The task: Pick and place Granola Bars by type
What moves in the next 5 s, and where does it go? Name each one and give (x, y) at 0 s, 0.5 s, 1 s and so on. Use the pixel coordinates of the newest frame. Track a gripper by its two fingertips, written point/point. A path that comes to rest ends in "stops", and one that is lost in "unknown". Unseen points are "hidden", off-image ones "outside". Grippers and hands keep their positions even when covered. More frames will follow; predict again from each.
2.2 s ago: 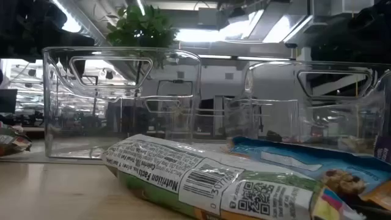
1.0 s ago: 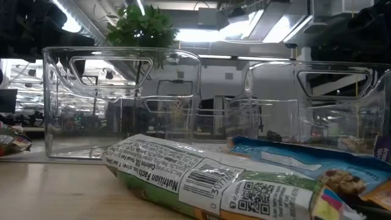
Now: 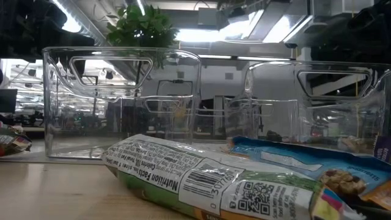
red and white granola bar 1: (11, 132) (11, 132) (11, 132) (11, 132) (11, 132) (11, 132) (11, 132) (11, 132) (11, 132) (12, 132) (18, 127)
robot's left gripper: (100, 49)/(93, 43) (100, 49)/(93, 43) (105, 51)/(100, 45) outside outside (55, 50)/(51, 43) (37, 97)/(20, 88) (39, 119)/(30, 116) (10, 122)/(17, 125) (1, 140)/(12, 149) (9, 142)/(11, 143)

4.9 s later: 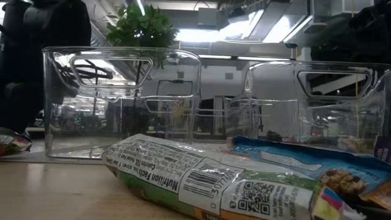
red and white granola bar 1: (15, 133) (27, 108) hidden hidden (153, 13) (151, 74) (147, 112) (143, 122) (141, 127) stops
robot's left gripper: (5, 145)/(9, 148) (42, 99)/(44, 99) outside outside (152, 2)/outside (155, 75)/(155, 74) (150, 120)/(149, 119) (144, 121)/(143, 120) (145, 79)/(145, 67) outside outside

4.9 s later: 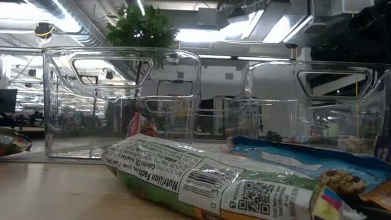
red and white granola bar 2: (10, 142) (10, 142) (10, 142) (10, 142) (9, 142) (7, 142) (3, 113) hidden hidden hidden hidden

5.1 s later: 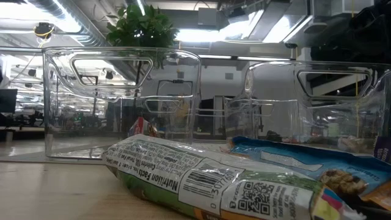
red and white granola bar 2: hidden hidden (154, 4) (158, 37) (150, 70) (145, 102) (142, 122) (137, 128) (135, 129) stops
robot's left gripper: outside outside (164, 6)/(164, 4) (162, 46)/(162, 44) (154, 77)/(154, 77) (145, 109)/(144, 108) (141, 126)/(140, 125) (141, 125)/(137, 119) (140, 95)/(132, 81) (158, 24)/(151, 4) outside

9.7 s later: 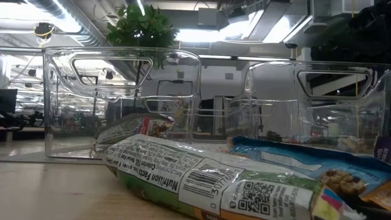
blue granola bar: hidden hidden hidden hidden hidden hidden hidden (161, 62) (152, 86) hidden hidden
robot's left gripper: outside outside outside outside outside outside (143, 2)/(143, 2) (162, 50)/(162, 49) (150, 89)/(150, 89) (142, 108)/(143, 107) (160, 86)/(162, 79)

